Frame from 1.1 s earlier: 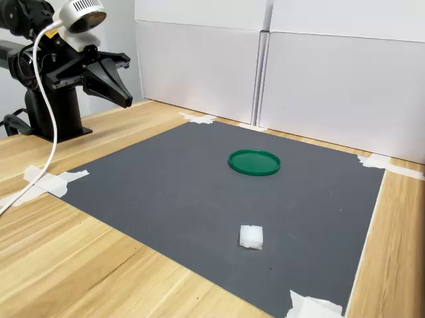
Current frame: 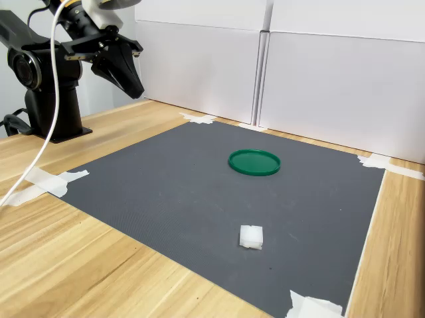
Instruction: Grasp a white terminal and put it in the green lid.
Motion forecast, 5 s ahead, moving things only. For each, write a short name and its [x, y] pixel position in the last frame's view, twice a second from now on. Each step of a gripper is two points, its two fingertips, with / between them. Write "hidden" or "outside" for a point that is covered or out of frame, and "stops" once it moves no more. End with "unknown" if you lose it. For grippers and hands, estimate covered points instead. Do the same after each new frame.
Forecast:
gripper: [138, 98]/[138, 98] [171, 101]/[171, 101] [194, 121]/[194, 121] [214, 143]/[216, 146] [233, 164]/[250, 191] [240, 190]/[263, 222] [235, 216]/[256, 254] [236, 221]/[248, 249] [235, 232]/[241, 253] [242, 209]/[250, 228] [264, 158]/[278, 170]

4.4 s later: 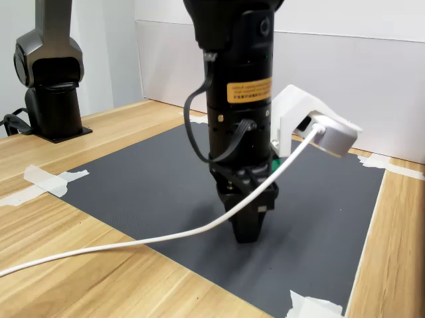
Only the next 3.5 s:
white terminal block: hidden hidden [272, 129] [254, 148] [255, 159] stops
gripper: [237, 219]/[244, 240] [257, 174]/[269, 189] [266, 129]/[282, 137] [243, 146]/[257, 154] [244, 136]/[269, 149] [284, 54]/[289, 54] outside outside

